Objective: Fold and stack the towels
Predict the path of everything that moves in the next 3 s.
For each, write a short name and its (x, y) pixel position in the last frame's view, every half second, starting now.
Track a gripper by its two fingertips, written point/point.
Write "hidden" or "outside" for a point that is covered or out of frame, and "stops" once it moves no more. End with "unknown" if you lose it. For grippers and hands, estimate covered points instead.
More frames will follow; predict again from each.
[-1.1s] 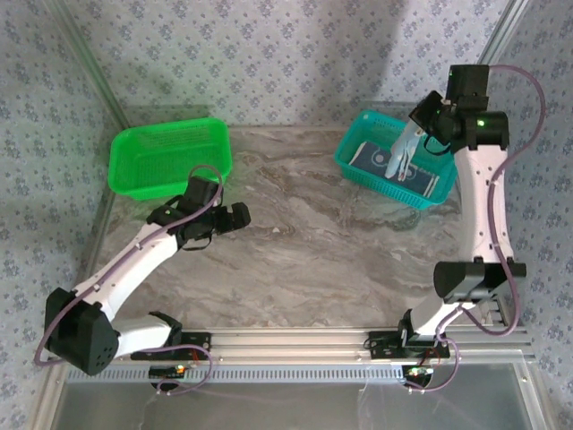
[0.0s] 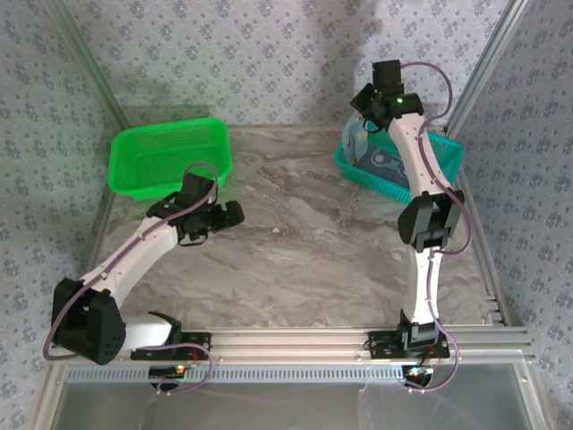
light blue polka dot towel: (355, 138) (362, 140) (382, 157) (388, 163) (392, 164) stops
robot's left gripper: (208, 228)/(237, 216) (210, 228)/(239, 217) (212, 230)/(240, 218) (211, 231)/(240, 219) (169, 225)/(199, 210) (142, 242)/(174, 230) (150, 219)/(180, 211)
robot's right gripper: (364, 105)/(364, 105) (375, 110)/(376, 111) (402, 138)/(409, 147) (416, 152)/(440, 173) (383, 175)/(413, 185) (378, 224)/(410, 225) (383, 209)/(413, 211)

